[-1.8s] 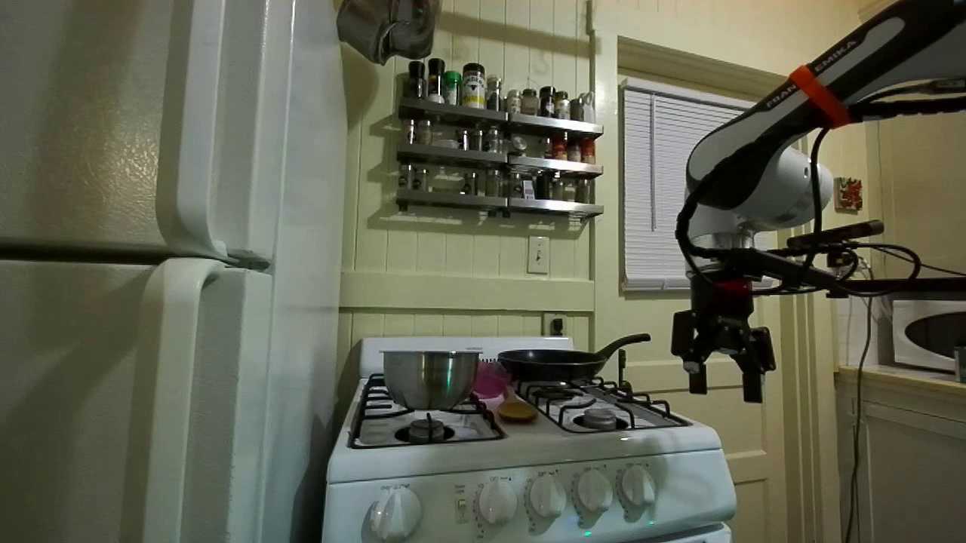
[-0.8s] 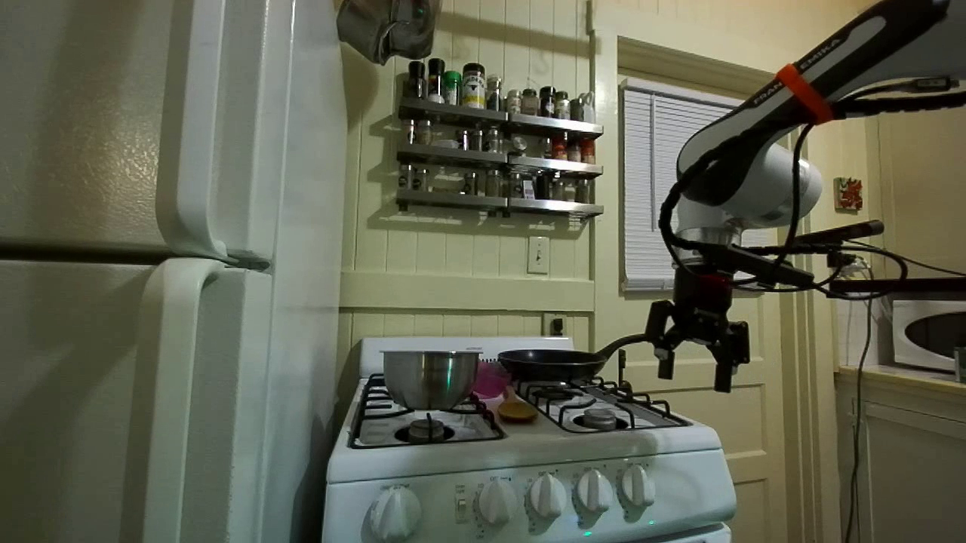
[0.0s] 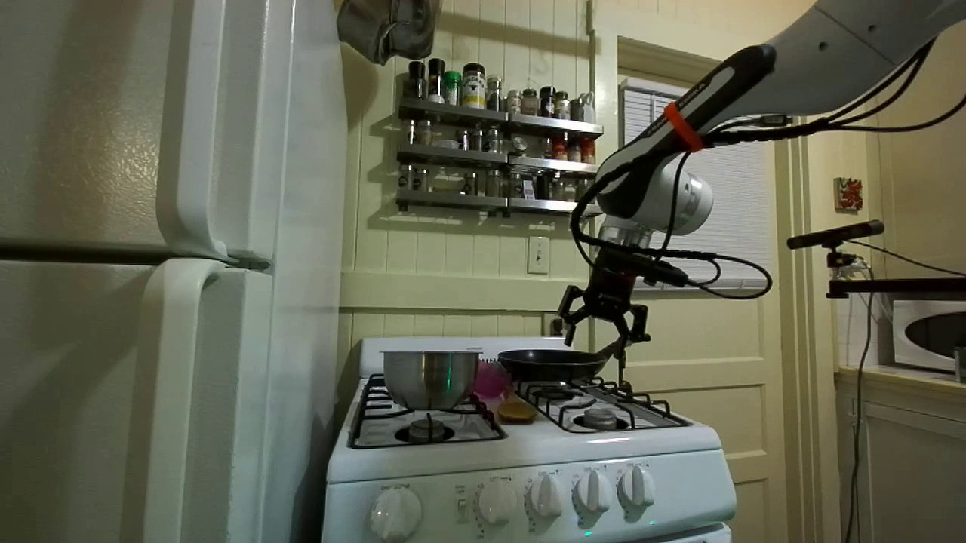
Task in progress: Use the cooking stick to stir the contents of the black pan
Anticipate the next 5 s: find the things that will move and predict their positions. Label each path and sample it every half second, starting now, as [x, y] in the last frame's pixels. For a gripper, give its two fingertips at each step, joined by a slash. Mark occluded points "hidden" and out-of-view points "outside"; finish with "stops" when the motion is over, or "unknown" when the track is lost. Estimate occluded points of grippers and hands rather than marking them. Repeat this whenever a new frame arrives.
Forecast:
gripper: [616, 359]/[570, 348] [573, 372]/[529, 362] [558, 380]/[514, 370] [546, 382]/[504, 370] [540, 390]/[499, 379] [526, 398]/[502, 392] [527, 404]/[499, 398] [515, 403]/[494, 400] [514, 405]/[503, 404] [516, 405]/[505, 404] [524, 409]/[512, 409]

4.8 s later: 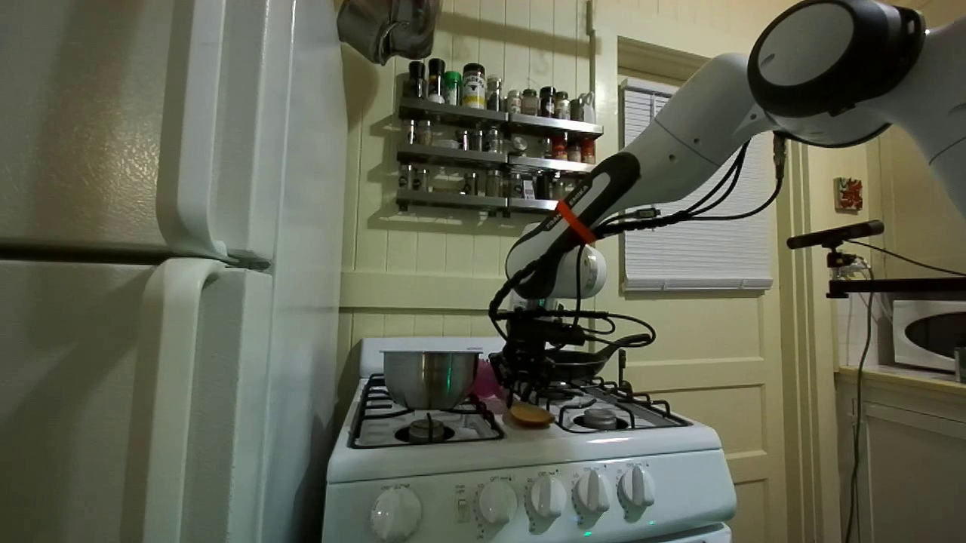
wooden spoon: [522, 406] [524, 407] [522, 407] [521, 407] [528, 400] [538, 378] [542, 321] [556, 309] [558, 305] [558, 302] [549, 306]
gripper: [522, 408]/[510, 407] [524, 410]/[511, 409] [526, 410]/[496, 408] [523, 410]/[510, 410] [530, 406]/[518, 406] [537, 380]/[524, 379] [540, 323]/[528, 322] [559, 303]/[550, 301] [555, 303]/[546, 300] [567, 290]/[559, 288] [558, 295]/[550, 292]

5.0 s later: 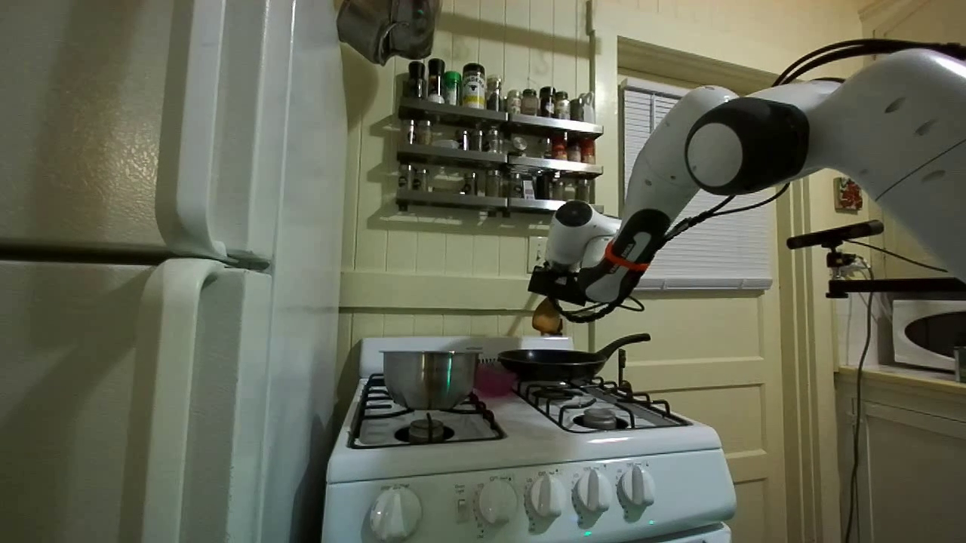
wooden spoon: [549, 306] [549, 322] [560, 329] [571, 336] [555, 341] [527, 338] [530, 344] [567, 331] [578, 329] [568, 343] [542, 344]
gripper: [558, 295]/[550, 292] [557, 310]/[548, 308] [569, 323]/[561, 322] [581, 324]/[572, 323] [559, 326]/[551, 325] [529, 323]/[520, 321] [530, 338]/[522, 336] [580, 315]/[570, 313] [583, 317]/[574, 316] [572, 324]/[563, 323] [544, 325]/[536, 323]

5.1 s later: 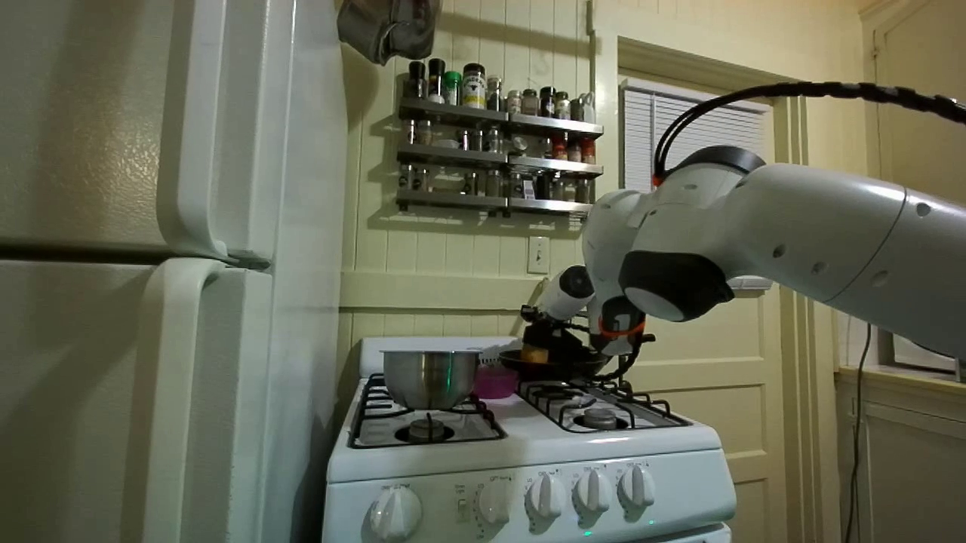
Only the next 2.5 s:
wooden spoon: [539, 344] [546, 348] [568, 348] [565, 350] stops
gripper: [541, 328]/[532, 326] [545, 344]/[536, 342] [579, 340]/[570, 339] [568, 348]/[559, 346] [568, 352]/[558, 349] [568, 359]/[557, 354]

